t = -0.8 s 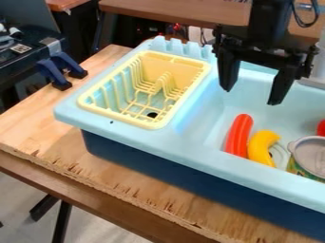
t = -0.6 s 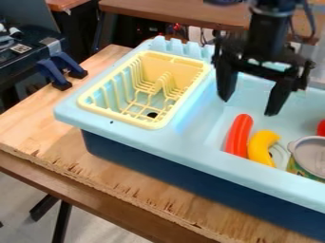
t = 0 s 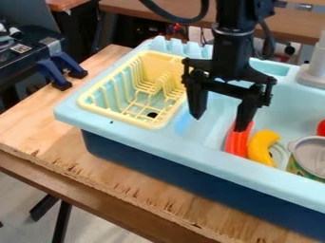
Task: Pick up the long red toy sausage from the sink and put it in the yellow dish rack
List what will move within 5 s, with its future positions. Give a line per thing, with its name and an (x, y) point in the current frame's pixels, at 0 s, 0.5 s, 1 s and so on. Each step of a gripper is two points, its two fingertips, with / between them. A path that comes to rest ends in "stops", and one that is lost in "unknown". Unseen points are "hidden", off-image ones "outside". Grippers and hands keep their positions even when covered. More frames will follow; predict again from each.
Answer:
long red toy sausage: (238, 140) (238, 140) (235, 140) (233, 140) (234, 142) (233, 142) (227, 114) (223, 59) (194, 57) (162, 71) (148, 88)
black robot gripper: (198, 118)/(239, 130) (189, 125)/(230, 136) (190, 132)/(231, 145) (190, 139)/(233, 153) (200, 146)/(237, 159) (209, 150)/(239, 161) (207, 126)/(234, 135) (202, 74)/(232, 81) (174, 71)/(203, 78) (143, 85)/(170, 91) (128, 102)/(155, 108)

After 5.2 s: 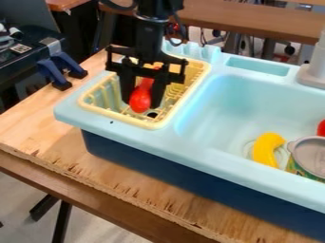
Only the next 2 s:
long red toy sausage: (147, 88) (143, 90) (139, 92) (135, 98) (134, 99)
black robot gripper: (127, 102)/(154, 108) (124, 104)/(150, 109) (121, 105)/(146, 111) (120, 100)/(153, 107) (128, 87)/(166, 94)

